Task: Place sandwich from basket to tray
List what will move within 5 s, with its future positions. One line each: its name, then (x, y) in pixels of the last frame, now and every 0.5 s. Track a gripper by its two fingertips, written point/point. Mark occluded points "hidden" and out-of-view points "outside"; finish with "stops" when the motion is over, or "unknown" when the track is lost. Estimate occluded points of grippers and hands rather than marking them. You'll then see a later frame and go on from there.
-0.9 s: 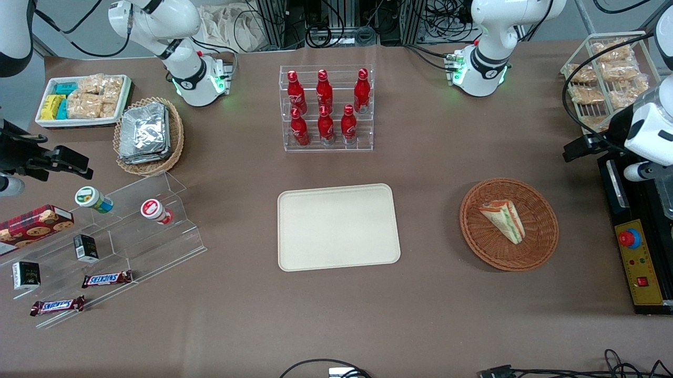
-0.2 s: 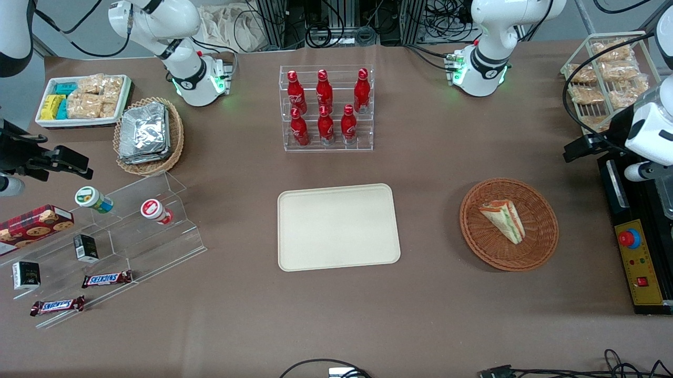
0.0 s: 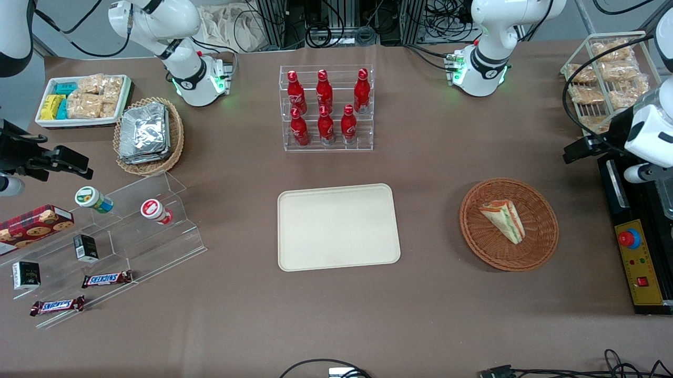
triangular sandwich: (504, 220) (504, 220) (504, 220) (504, 220) (504, 220) (504, 220) (511, 215) (500, 210) (443, 212) (401, 213) hidden
gripper: (566, 160)/(606, 151) (553, 197)/(587, 188) (524, 219)/(549, 203) (503, 232)/(524, 213) (499, 228)/(520, 210) (494, 225)/(510, 211) (514, 218)/(522, 211) (496, 211)/(503, 209) (436, 209)/(443, 209) (392, 215)/(399, 215) (378, 217)/(384, 217)

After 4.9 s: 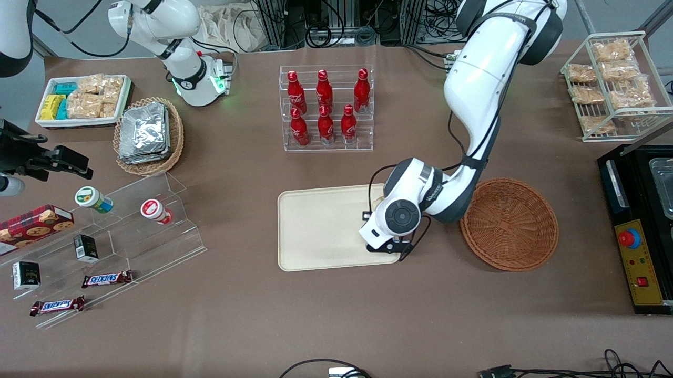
gripper: (379, 217)/(385, 217) (374, 217)/(386, 217) (395, 229)/(425, 226) (508, 207)/(545, 198) (591, 164)/(634, 151) (609, 147)/(651, 136) (595, 141)/(637, 131) (580, 148)/(623, 140) (572, 149)/(612, 142) stops

